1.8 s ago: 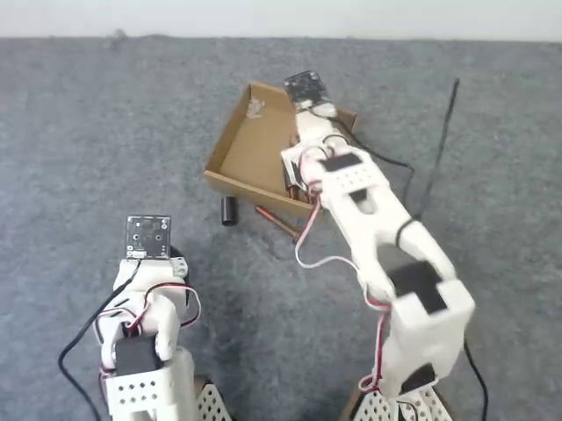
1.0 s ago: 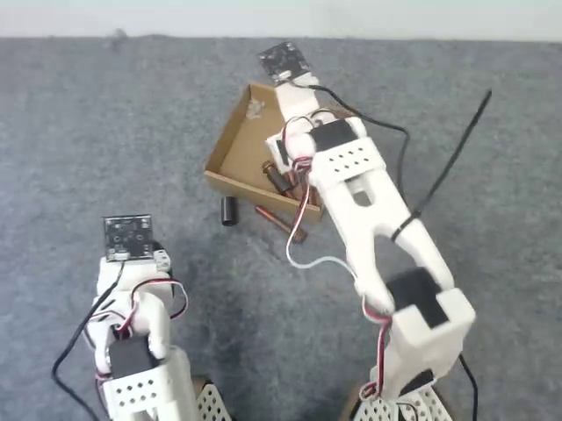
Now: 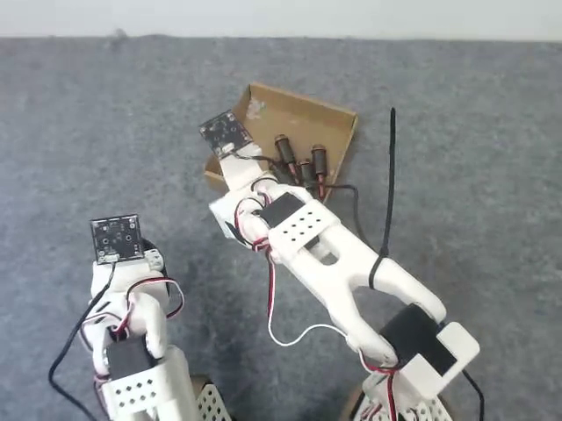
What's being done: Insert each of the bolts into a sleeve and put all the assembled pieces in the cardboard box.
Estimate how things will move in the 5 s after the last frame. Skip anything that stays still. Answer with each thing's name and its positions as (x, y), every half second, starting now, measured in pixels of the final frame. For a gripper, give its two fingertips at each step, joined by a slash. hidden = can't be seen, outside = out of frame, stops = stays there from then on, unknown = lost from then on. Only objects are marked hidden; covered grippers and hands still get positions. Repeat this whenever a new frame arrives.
left gripper: (140, 241)/(147, 240) (142, 246)/(148, 245) (143, 250)/(149, 249) stops
right gripper: (232, 220)/(256, 206) (228, 218)/(249, 207) (224, 215)/(242, 208) (244, 212)/(261, 208) (302, 209)/(317, 206) (398, 235)/(413, 235) (410, 241)/(425, 241) (408, 243)/(423, 243) (406, 243)/(421, 243) (403, 247)/(422, 246) (402, 252)/(421, 250)

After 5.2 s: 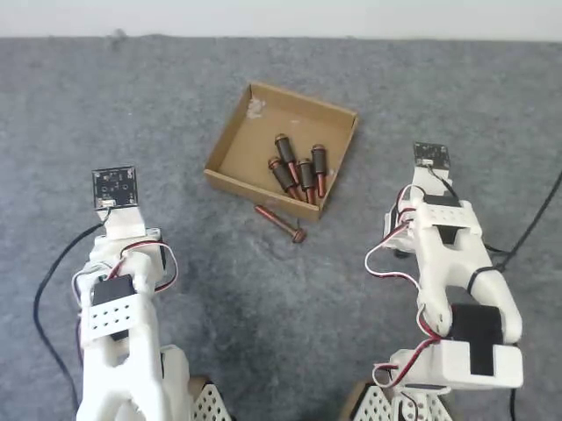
copper bolt: (281, 224) (281, 224) (281, 224) (281, 224) (281, 224) (281, 224) (283, 225) hidden (279, 249) (278, 260) (275, 257)
left gripper: (142, 251)/(148, 250) (148, 250)/(155, 249) (197, 225)/(204, 226) (258, 224)/(266, 238) (269, 217)/(276, 246) (273, 216)/(278, 246) (279, 218)/(282, 243) (279, 233)/(287, 251) (261, 239)/(273, 253) (264, 246)/(280, 267) (270, 244)/(283, 256)

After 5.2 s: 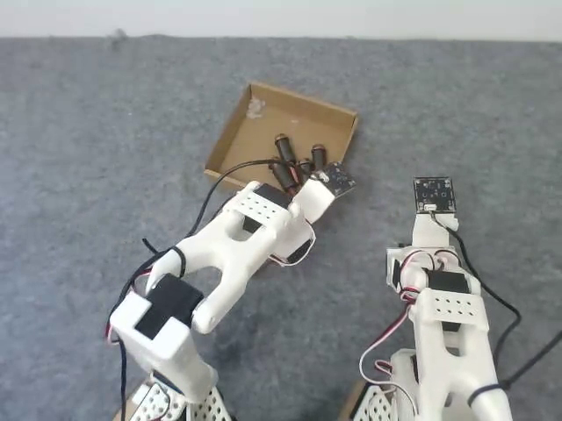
black sleeve: hidden hidden (333, 227) (306, 207) (280, 193) (282, 228) (278, 241) stops
copper bolt: (274, 256) (250, 244) hidden hidden hidden hidden (227, 178) (249, 179) (258, 183) (262, 187) (265, 192)
left gripper: (272, 243)/(284, 252) (249, 230)/(259, 235) (200, 211)/(210, 211) (187, 206)/(197, 205) (184, 204)/(194, 203) (184, 204)/(194, 203) (215, 176)/(225, 176) (244, 171)/(255, 172) (253, 176)/(264, 177) (257, 181)/(268, 182) (260, 186)/(271, 188)
right gripper: (403, 251)/(418, 251) (400, 249)/(415, 249) (340, 234)/(355, 228) (299, 209)/(314, 202) (273, 196)/(288, 189) (274, 232)/(290, 224) (271, 244)/(286, 236) (270, 246)/(285, 238) stops

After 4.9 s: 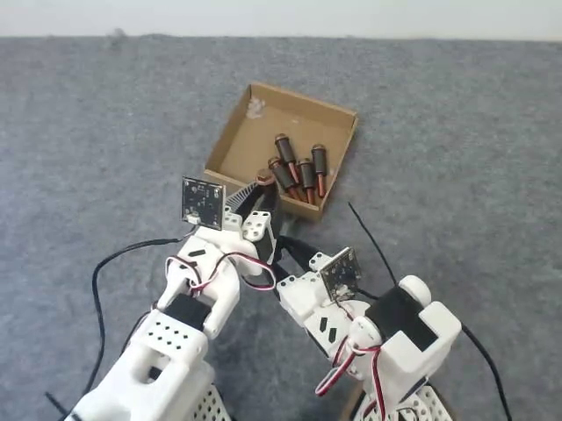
black sleeve: (275, 245) hidden hidden (275, 245) (275, 245) (278, 241) (279, 241) (280, 241) (281, 240) (283, 238) (287, 235)
copper bolt: (265, 191) (265, 196) (264, 201) (260, 200) (263, 209) (274, 234) (278, 236) (279, 241) (281, 241) (283, 239) (287, 236)
left gripper: (260, 185)/(271, 187) (259, 190)/(271, 192) (259, 196)/(270, 197) (255, 195)/(266, 196) (258, 203)/(269, 205) (268, 227)/(283, 230) (269, 226)/(300, 235) (248, 205)/(296, 214) (200, 193)/(235, 197) (161, 203)/(167, 203) (167, 225)/(173, 225)
right gripper: (268, 248)/(283, 240) (268, 248)/(283, 240) (268, 248)/(283, 240) (268, 248)/(283, 240) (268, 248)/(283, 240) (271, 245)/(286, 237) (272, 245)/(287, 237) (272, 244)/(287, 236) (273, 243)/(289, 235) (275, 241)/(291, 233) (279, 237)/(295, 229)

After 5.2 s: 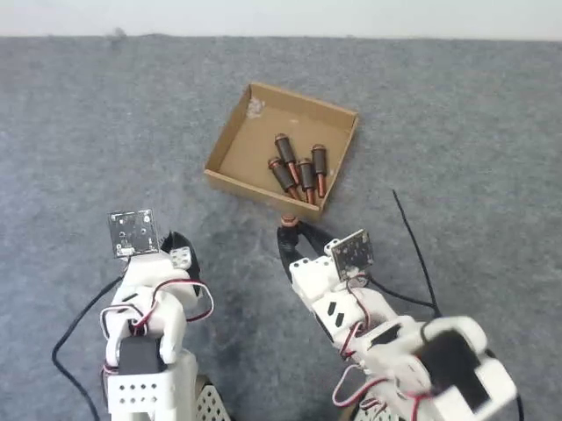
black sleeve: (288, 233) (298, 228) (336, 168) (322, 139) hidden hidden hidden hidden hidden (338, 144) (338, 144)
copper bolt: (288, 234) (298, 230) (336, 171) (322, 145) (331, 148) (335, 151) stops
left gripper: (169, 234)/(176, 233) (172, 245)/(178, 245) (179, 249)/(185, 250) (179, 249)/(185, 250) (179, 249)/(185, 250) (179, 249)/(185, 250) (179, 249)/(185, 250) (179, 249)/(185, 250) (179, 249)/(185, 250) (178, 250)/(184, 251) (167, 261)/(174, 261)
right gripper: (280, 235)/(297, 228) (289, 229)/(306, 222) (328, 169)/(346, 165) (313, 140)/(331, 137) (324, 142)/(340, 140) (330, 144)/(345, 143) (330, 147)/(346, 146) (340, 151)/(361, 149) (358, 185)/(372, 183) (375, 225)/(383, 222) (381, 257)/(388, 254)

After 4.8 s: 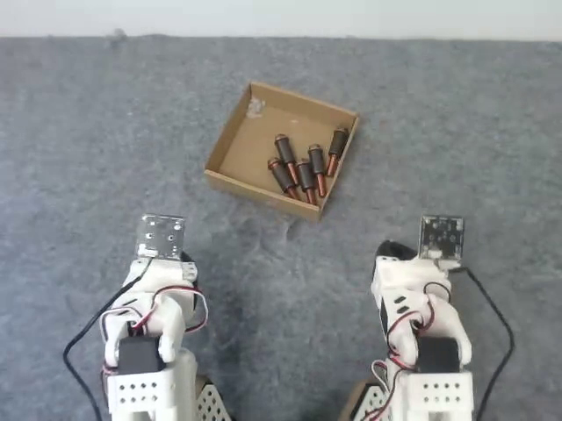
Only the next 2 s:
left gripper: (177, 252)/(183, 253) (154, 275)/(160, 275) (159, 275)/(165, 275) (169, 273)/(176, 273) (171, 272)/(177, 272)
right gripper: (382, 246)/(389, 243) (378, 274)/(385, 271) (363, 293)/(370, 290) stops

